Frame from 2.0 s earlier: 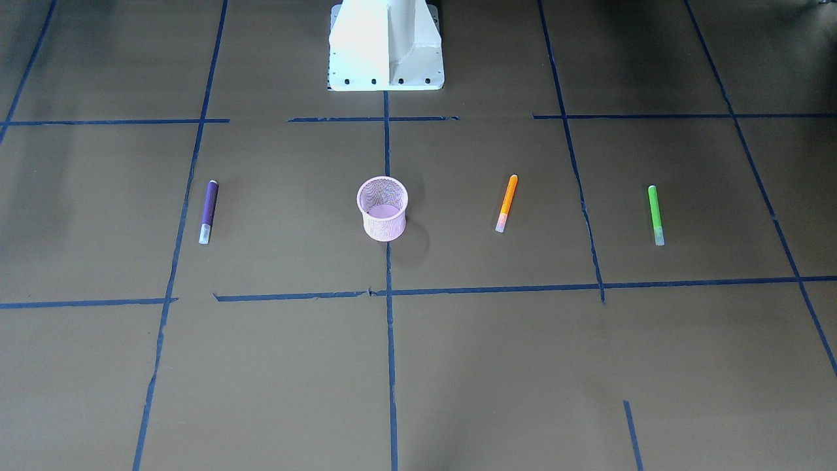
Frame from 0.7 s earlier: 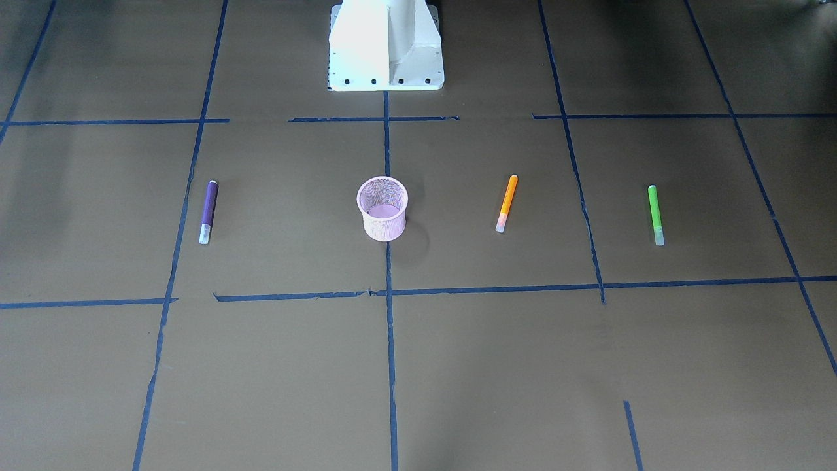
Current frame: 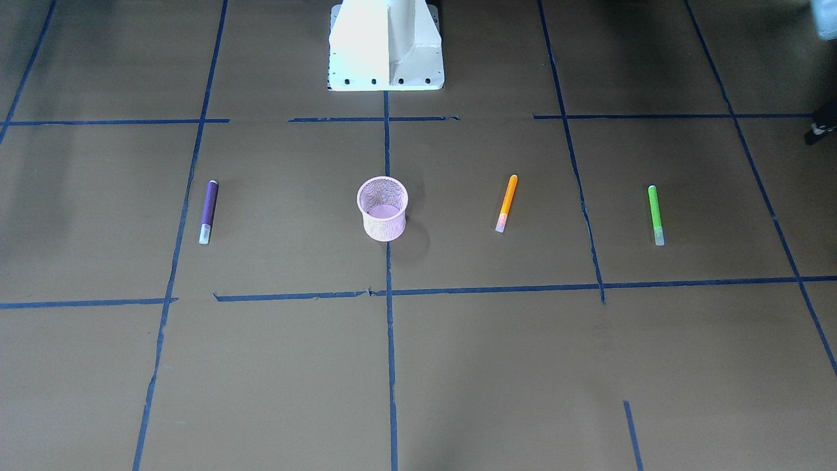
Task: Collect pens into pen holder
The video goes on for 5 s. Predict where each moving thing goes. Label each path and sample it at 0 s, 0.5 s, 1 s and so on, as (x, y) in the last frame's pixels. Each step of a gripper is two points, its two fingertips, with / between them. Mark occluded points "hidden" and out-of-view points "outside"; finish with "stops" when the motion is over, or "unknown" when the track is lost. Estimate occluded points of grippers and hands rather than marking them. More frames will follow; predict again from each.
green highlighter pen: (655, 215) (655, 215) (655, 215) (655, 215) (655, 215) (655, 215) (655, 215) (655, 215) (648, 212) (636, 208) (624, 204)
robot's left gripper: outside/(807, 142) (791, 182)/(743, 170) (739, 206)/(695, 194) (706, 220)/(663, 209) (690, 221)/(648, 216) (682, 226)/(643, 222) (679, 230)/(644, 227) (671, 231)/(644, 228) (660, 229)/(647, 228) (652, 229)/(644, 228) (628, 219)/(620, 216)

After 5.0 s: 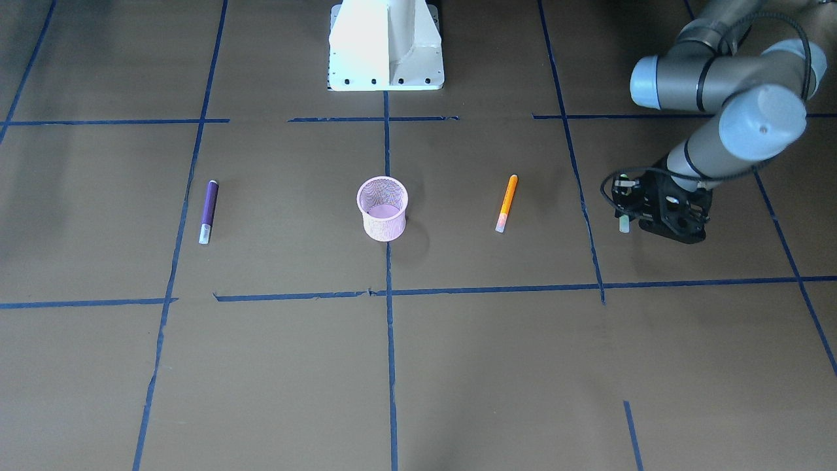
green highlighter pen: (623, 204) (532, 171) (451, 151) (391, 156) (379, 178) (374, 196) (383, 204) stops
robot's left gripper: (624, 217)/(615, 214) (536, 182)/(527, 177) (437, 149)/(428, 143) (390, 159)/(381, 154) (380, 182)/(370, 177) (392, 186)/(359, 169) (397, 172)/(347, 145) (404, 166)/(352, 138) (418, 174)/(366, 148) stops

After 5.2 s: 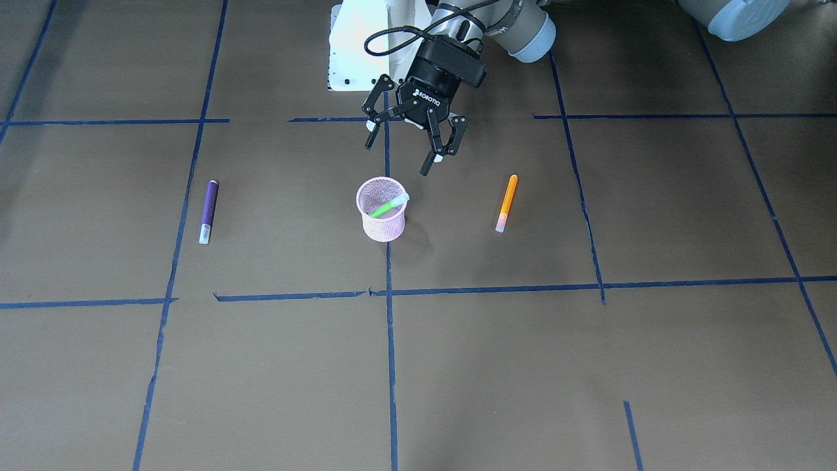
yellow highlighter pen: hidden hidden hidden hidden hidden hidden hidden (96, 158) (158, 156) (263, 152) (345, 154)
robot's left gripper: (419, 174)/(368, 149) (419, 173)/(367, 147) (418, 169)/(367, 143) (419, 169)/(368, 144) (423, 171)/(372, 145) (425, 170)/(373, 145) (431, 172)/(381, 148) (440, 177)/(390, 154) (443, 180)/(393, 158) (458, 194)/(408, 175) (516, 222)/(466, 207)
robot's right gripper: outside outside outside outside outside outside outside (63, 185)/(53, 188) (169, 157)/(159, 162) (300, 145)/(290, 149) (351, 155)/(341, 158)

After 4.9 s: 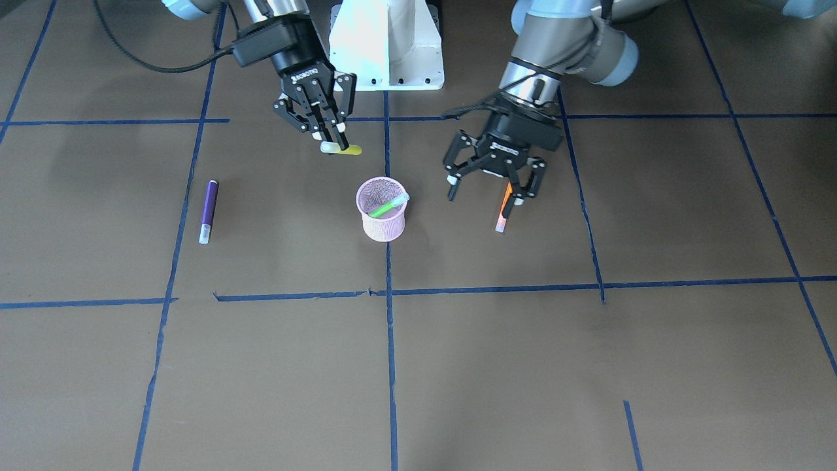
yellow highlighter pen: (341, 149) (356, 170) (373, 191) (388, 207) stops
robot's left gripper: (499, 216)/(449, 200) (546, 232)/(495, 217) (558, 241)/(508, 227) (562, 245)/(513, 232) (562, 233)/(513, 224) (558, 213)/(513, 199) (547, 204)/(503, 191) (537, 219)/(498, 207) (534, 222)/(499, 210) (524, 219)/(498, 209) (519, 217)/(498, 209)
robot's right gripper: (345, 149)/(335, 152) (361, 170)/(351, 173) (374, 187)/(362, 189) (387, 178)/(349, 184) (369, 182)/(319, 190) (304, 182)/(255, 188) (258, 169)/(210, 175) (248, 163)/(199, 169) stops

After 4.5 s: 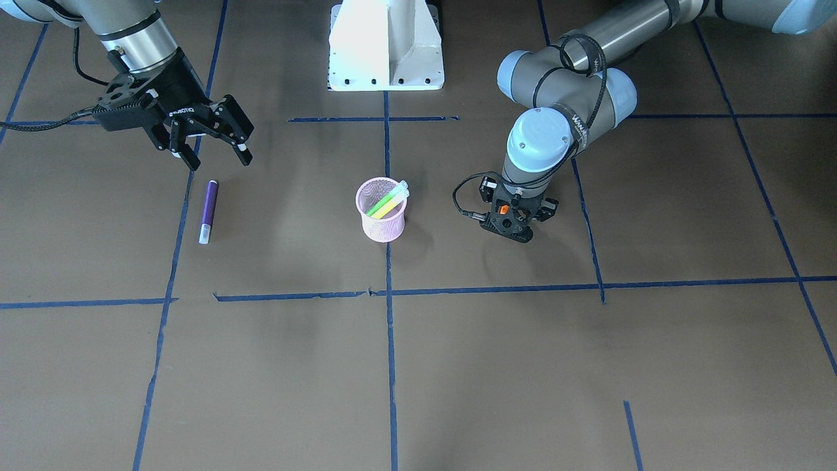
orange highlighter pen: (506, 203) (497, 202) (488, 200) (479, 199) (441, 191) (403, 182) (395, 190) (390, 200) (386, 211) stops
robot's left gripper: (524, 219)/(497, 209) (519, 217)/(498, 209) (509, 215)/(502, 212) (480, 207)/(472, 205) (443, 205)/(434, 203) (408, 188)/(398, 185) (399, 193)/(390, 192) (391, 195)/(381, 193) (406, 186)/(356, 174) (416, 165)/(364, 146) (424, 161)/(372, 141)
robot's right gripper: (248, 163)/(200, 169) (250, 160)/(202, 166) (250, 158)/(202, 165) (242, 155)/(194, 162) (209, 156)/(162, 160) (193, 167)/(144, 170) (191, 171)/(142, 174) (191, 172)/(142, 175) (191, 180)/(142, 182) (208, 204)/(162, 202) (236, 217)/(191, 212)

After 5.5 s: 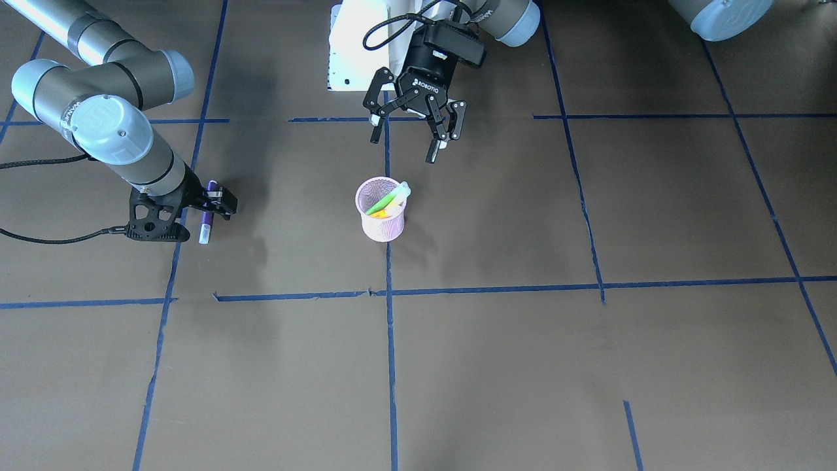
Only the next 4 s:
purple highlighter pen: (208, 212) (208, 212) (208, 212) (208, 212) (210, 209) (239, 197) (283, 180) (328, 163) (344, 162)
robot's left gripper: (427, 163)/(375, 144) (426, 162)/(375, 144) (426, 163)/(375, 144) (426, 162)/(375, 143) (427, 162)/(375, 143) (429, 163)/(377, 144) (456, 181)/(403, 166) (483, 197)/(432, 184) (504, 202)/(456, 190)
robot's right gripper: (229, 217)/(185, 216) (226, 222)/(184, 220) (216, 223)/(193, 222) (218, 224)/(196, 223) (215, 222)/(205, 222) (239, 201)/(230, 201) (293, 180)/(284, 181) (335, 168)/(326, 169) (350, 164)/(340, 165)

